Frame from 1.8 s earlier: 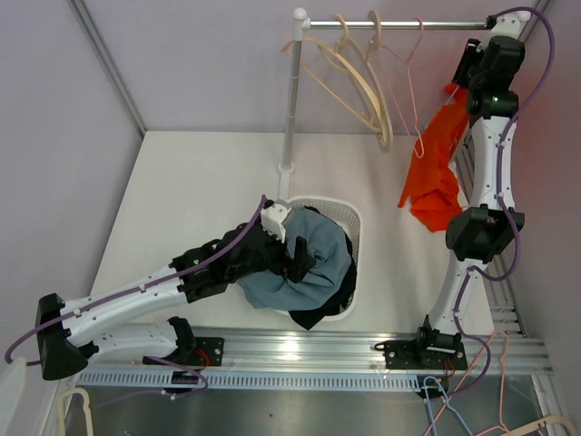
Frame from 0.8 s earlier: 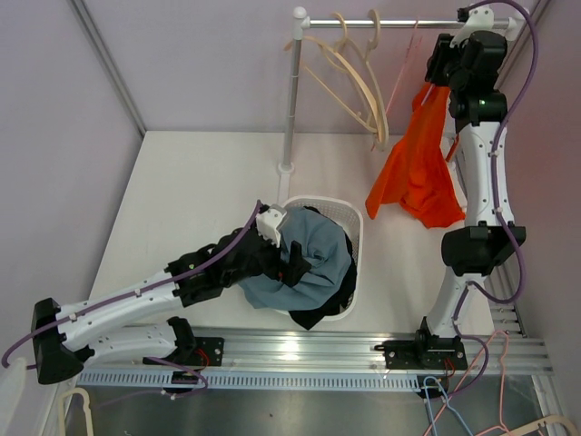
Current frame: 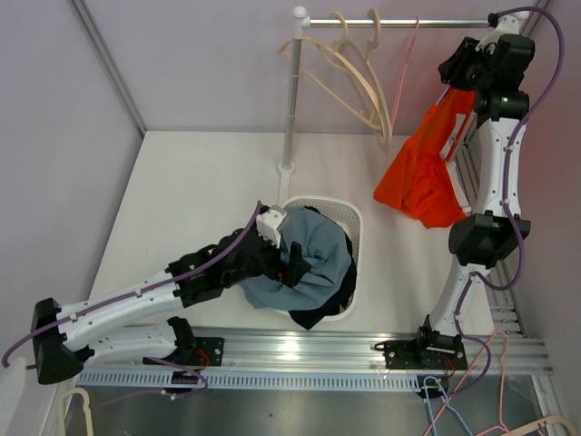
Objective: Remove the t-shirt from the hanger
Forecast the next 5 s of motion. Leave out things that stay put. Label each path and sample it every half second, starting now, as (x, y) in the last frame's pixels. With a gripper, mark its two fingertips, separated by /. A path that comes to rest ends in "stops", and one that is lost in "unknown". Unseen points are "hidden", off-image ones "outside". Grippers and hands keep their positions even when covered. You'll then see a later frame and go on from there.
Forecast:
orange t-shirt: (427, 163) (419, 180) (418, 180) (418, 180) (418, 180) (418, 180) (418, 178) (418, 179) (416, 189) (424, 184) (424, 182)
blue wire hanger: (447, 109) (417, 156) (411, 158) (411, 158) (411, 158) (411, 158) (411, 157) (414, 150) (425, 162) (434, 149) (434, 138)
robot's left gripper: (283, 248)/(309, 265) (282, 250)/(309, 266) (284, 250)/(310, 267) (279, 254)/(303, 270) (278, 255)/(303, 271) (277, 257)/(301, 272) (275, 257)/(300, 272) (274, 257)/(298, 272) (273, 261)/(297, 279) (294, 254)/(318, 277) (375, 230)/(400, 263)
robot's right gripper: (441, 68)/(452, 70) (438, 66)/(466, 72) (425, 106)/(458, 111) (397, 155)/(422, 161) (379, 150)/(400, 156) (381, 157)/(401, 162) (390, 164)/(390, 164) (401, 156)/(401, 156) (419, 168)/(419, 168) (439, 152)/(439, 152) (440, 137)/(440, 137)

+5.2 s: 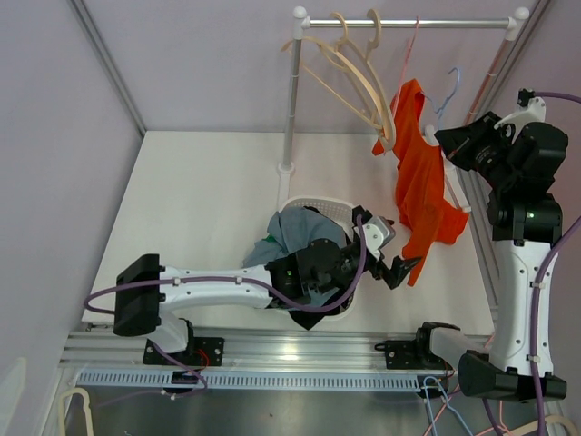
orange t-shirt: (420, 182) (420, 180) (419, 183) (414, 196) (401, 225) (400, 256) (398, 245) (381, 252) stops
blue wire hanger: (430, 134) (429, 133) (428, 134) (424, 139) (418, 170) (420, 234) (442, 279) (434, 278) (434, 279) (434, 280) (443, 267)
robot's left gripper: (395, 224)/(422, 256) (418, 227)/(448, 256) (430, 233)/(430, 233) (425, 275)/(425, 275) (412, 288)/(412, 288) (396, 317)/(396, 317) (356, 257)/(356, 257) (317, 261)/(317, 261) (326, 276)/(326, 276) (324, 279)/(324, 279) (321, 281)/(321, 281)
robot's right gripper: (438, 133)/(438, 133) (439, 131)/(439, 131) (438, 132)/(438, 132) (435, 137)/(435, 137) (436, 131)/(436, 131) (448, 116)/(448, 116) (432, 147)/(457, 159) (424, 226)/(448, 246) (429, 242)/(453, 264) (439, 263)/(449, 274) (444, 266)/(444, 266)

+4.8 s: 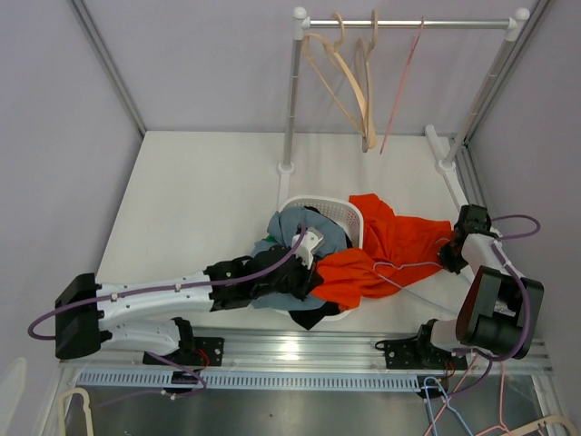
orange t-shirt: (381, 252) (383, 253) (377, 251) (354, 225) (313, 191) (314, 239) (318, 274) (318, 279) stops
blue wire hanger: (434, 281) (453, 251) (453, 217) (455, 185) (460, 166) (463, 137) (463, 112) (460, 88) (469, 84) (475, 82) (472, 79)
white laundry basket: (318, 258) (318, 258) (318, 258) (318, 258) (318, 258) (318, 258) (321, 271) stops
grey-blue garment: (296, 261) (296, 261) (296, 261) (296, 261) (296, 261) (296, 263) (299, 288) (300, 293) stops
robot's left gripper: (323, 279)/(323, 279) (321, 280)/(321, 280) (315, 275)/(315, 275) (322, 165)/(322, 165) (311, 30)/(311, 30) (320, 191)/(320, 191) (315, 291)/(316, 291) (303, 286)/(325, 302) (302, 292)/(325, 309) (305, 298)/(328, 317) (303, 299)/(328, 320)
robot's right gripper: (444, 265)/(445, 267) (461, 239)/(461, 239) (475, 182)/(475, 182) (481, 163)/(481, 163) (484, 150)/(484, 150) (490, 115)/(490, 115) (479, 81)/(479, 81) (482, 43)/(482, 43) (470, 50)/(470, 51) (464, 54)/(481, 66) (457, 78)/(494, 102)

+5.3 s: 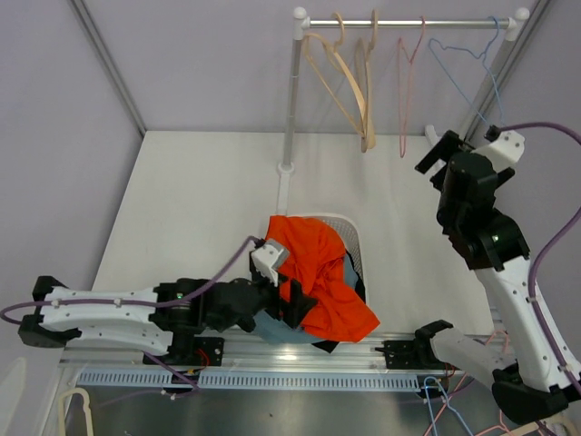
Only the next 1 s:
robot's left gripper: (289, 279)/(316, 299) (233, 244)/(262, 260) (211, 247)/(241, 260)
robot's right gripper: (434, 151)/(469, 173) (420, 198)/(453, 217) (417, 205)/(450, 222)

